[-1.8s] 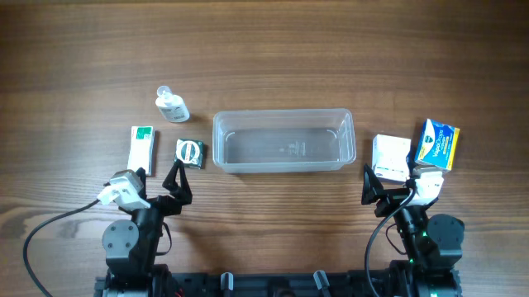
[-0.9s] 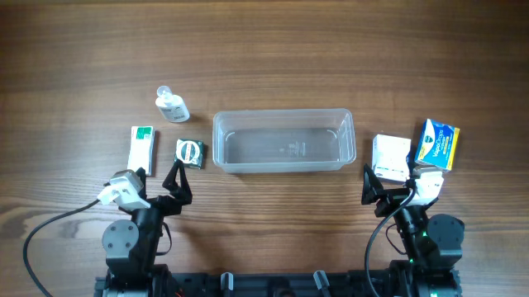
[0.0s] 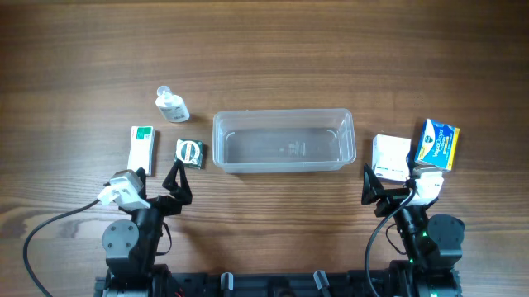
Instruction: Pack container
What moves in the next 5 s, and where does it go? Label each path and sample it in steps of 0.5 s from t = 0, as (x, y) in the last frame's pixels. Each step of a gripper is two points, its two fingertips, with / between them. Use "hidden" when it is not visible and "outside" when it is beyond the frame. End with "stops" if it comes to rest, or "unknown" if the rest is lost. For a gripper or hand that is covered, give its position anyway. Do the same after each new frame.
white box: (391, 158) (391, 158) (391, 158) (391, 158) (391, 158) (391, 158) (391, 158) (389, 160) (389, 162) (356, 143) (323, 130)
robot's right gripper: (367, 166)/(408, 162) (367, 166)/(408, 162) (367, 166)/(408, 162) (367, 166)/(408, 162) (368, 165)/(409, 162) (391, 152)/(436, 142) (377, 127)/(420, 134) (370, 149)/(408, 157) (373, 162)/(398, 169) (360, 120)/(387, 123) (314, 137)/(337, 139)

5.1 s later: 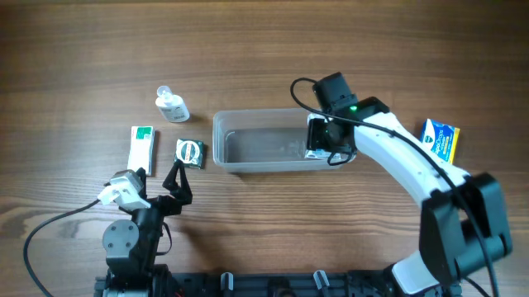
white box: (323, 137) (322, 142) (322, 143) (322, 143) (322, 143) (324, 143) (333, 144) stops
blue and yellow VapoDrops box: (437, 145) (437, 145) (437, 145) (437, 145) (437, 145) (437, 145) (437, 145) (437, 146) (436, 146) (434, 146) (407, 122)
robot's right gripper: (313, 142)/(338, 145) (319, 124)/(344, 125) (318, 150)/(320, 150) (302, 133)/(305, 133) (305, 139)/(310, 139) (300, 143)/(305, 142) (304, 125)/(318, 123) (425, 118)/(465, 140) (421, 130)/(457, 148) (419, 141)/(445, 155) (396, 117)/(424, 127)

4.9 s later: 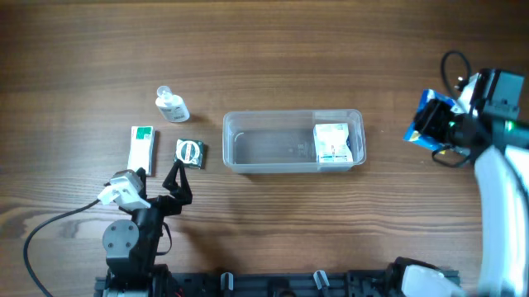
blue and yellow VapoDrops box: (430, 120) (313, 128) (302, 140) (302, 143) (303, 145) stops
robot's left gripper: (143, 169)/(179, 162) (143, 169)/(179, 162) (143, 169)/(179, 162) (143, 169)/(179, 162) (143, 169)/(179, 162) (143, 169)/(179, 162) (143, 169)/(179, 162) (143, 169)/(179, 162) (143, 169)/(179, 162) (120, 169)/(158, 155) (80, 121)/(123, 95)
robot's right gripper: (415, 117)/(441, 130) (301, 128)/(330, 128) (289, 143)/(315, 145) (285, 144)/(319, 146) (282, 150)/(282, 150) (283, 143)/(296, 142) (337, 111)/(337, 111) (333, 140)/(333, 140) (361, 94)/(409, 102) (387, 132)/(435, 139) (387, 132)/(436, 140)

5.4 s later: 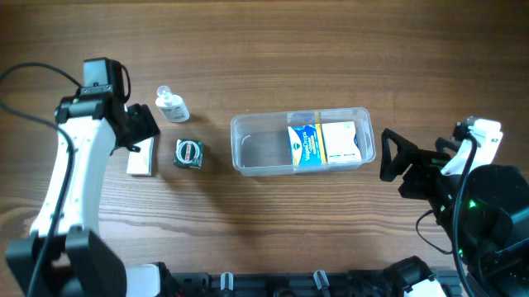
white box: (341, 142) (341, 142) (341, 142) (341, 142) (341, 142) (341, 142) (340, 141) (338, 136) (337, 133) stops
slim white and green box: (141, 151) (140, 152) (138, 153) (135, 143) (138, 127) hidden hidden (265, 152) stops
robot's left gripper: (115, 144)/(148, 131) (118, 155)/(150, 145) (121, 154)/(156, 144) (128, 163)/(142, 157) (169, 109)/(187, 109) (272, 131)/(279, 142) (266, 133)/(267, 149) (259, 124)/(268, 161) (276, 154)/(278, 159) (279, 161)/(279, 161) (268, 155)/(268, 155)

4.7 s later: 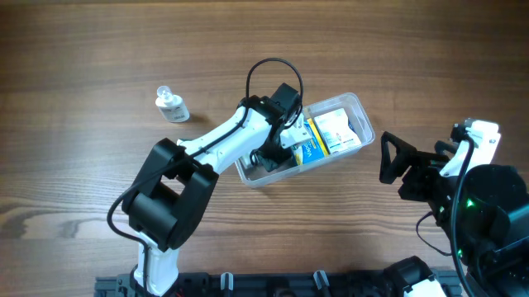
robot's left gripper: (275, 161)/(275, 161) (270, 155)/(271, 156) (273, 148)/(273, 148) (260, 123)/(272, 137) (169, 139)/(207, 144) (175, 161)/(208, 162) (169, 161)/(205, 164) (172, 150)/(207, 156) (178, 148)/(200, 153) (272, 95)/(295, 110) (305, 129)/(320, 152)

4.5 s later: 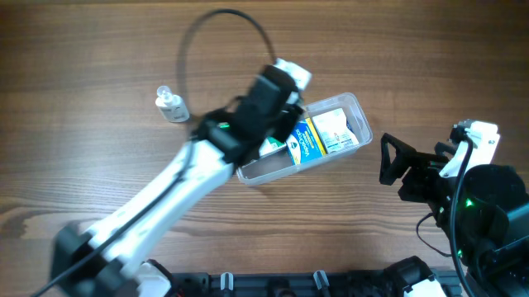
clear plastic container: (299, 139) (301, 144) (303, 149) (300, 147) (294, 141) stops
blue and yellow VapoDrops box: (303, 143) (306, 148) (308, 152) (306, 151) (300, 145) stops
small white bottle: (172, 106) (172, 106) (172, 106) (172, 106) (172, 106) hidden (172, 106) (172, 106) (172, 106) (186, 107) (228, 119)
robot's left gripper: (272, 95)/(295, 110) (305, 129)/(320, 152) (289, 133)/(310, 157) (263, 153)/(263, 153) (254, 129)/(255, 129) (225, 78)/(265, 97) (131, 75)/(176, 68) (154, 94)/(180, 91) (161, 96)/(175, 95) (163, 105)/(169, 104) (221, 118)/(229, 119)

